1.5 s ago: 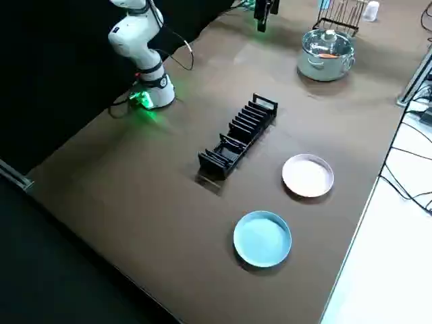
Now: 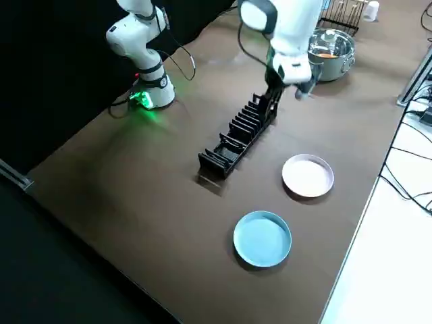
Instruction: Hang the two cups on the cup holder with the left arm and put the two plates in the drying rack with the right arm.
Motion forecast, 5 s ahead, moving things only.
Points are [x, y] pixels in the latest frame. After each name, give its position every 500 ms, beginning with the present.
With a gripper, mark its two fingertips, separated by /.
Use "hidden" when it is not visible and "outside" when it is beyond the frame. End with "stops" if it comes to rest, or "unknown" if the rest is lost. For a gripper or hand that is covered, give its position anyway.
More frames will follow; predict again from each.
light blue plate: [263, 239] [263, 239] [263, 239] [263, 239] [263, 229] [263, 218] [264, 206] [246, 164] [230, 129] [230, 134] [230, 140]
light blue cup: [324, 2] [324, 2] [324, 2] [324, 2] hidden hidden hidden hidden [346, 0] [345, 2] [345, 4]
robot's right gripper: [263, 117]/[275, 101] [251, 190]/[265, 176] [229, 234]/[245, 221] [228, 237]/[242, 227] [230, 242]/[243, 233] [239, 239]/[240, 239] [246, 217]/[247, 216] [254, 153]/[254, 153] [231, 142]/[231, 141] [237, 148]/[237, 147] [243, 148]/[242, 147]

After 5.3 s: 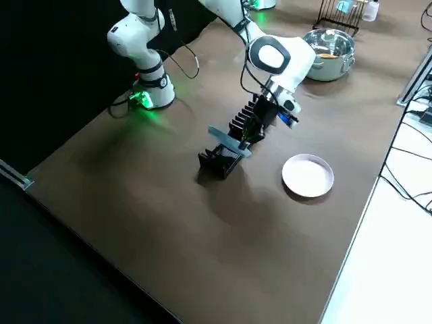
light blue plate: [229, 142] [230, 144] [228, 146] [225, 148] [222, 150] stops
pale pink cup: [371, 11] [372, 10] [373, 10] [374, 9] [375, 9] [369, 5] [362, 0] [360, 0] [358, 3] [357, 6] [356, 8]
robot's left gripper: outside [376, 7]/outside [381, 3]/outside [374, 8]/[378, 2] [377, 8]/[379, 3] outside outside outside outside stops
robot's right gripper: [242, 148]/[242, 148] [244, 148]/[244, 148] [245, 152]/[242, 146] [251, 151]/[246, 143] [256, 147]/[252, 138] [263, 142]/[261, 132] [276, 142]/[279, 132] [279, 166]/[288, 155] [278, 174]/[288, 164] [277, 182]/[291, 174] [280, 183]/[286, 180]

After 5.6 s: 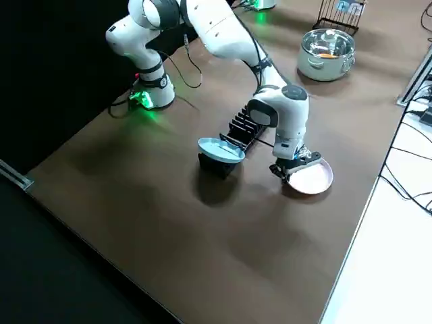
pale pink plate: [308, 174] [291, 154] [275, 134] [259, 115] [251, 121] [243, 126] [238, 130] [238, 130] [238, 131] [235, 133] [233, 135]
robot's left gripper: [363, 2]/outside outside outside outside outside outside outside stops
robot's right gripper: [286, 180]/[287, 180] [285, 149]/[286, 149] [271, 126]/[272, 126] [250, 125]/[250, 124] [235, 132]/[235, 132] [238, 131]/[238, 131] [246, 124]/[246, 124] [245, 123]/[245, 123] [243, 129]/[243, 128] [247, 128]/[247, 127] [261, 117]/[262, 113]

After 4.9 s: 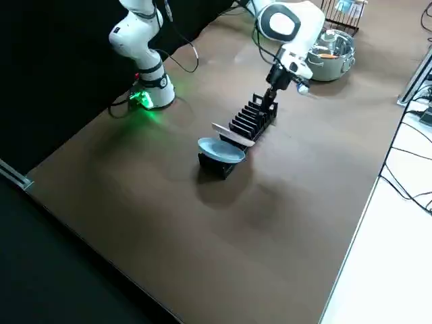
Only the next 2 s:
robot's right gripper: [259, 119]/[260, 115] [272, 99]/[276, 93] [281, 82]/[287, 74] [283, 65]/[291, 53] [280, 47]/[289, 34]

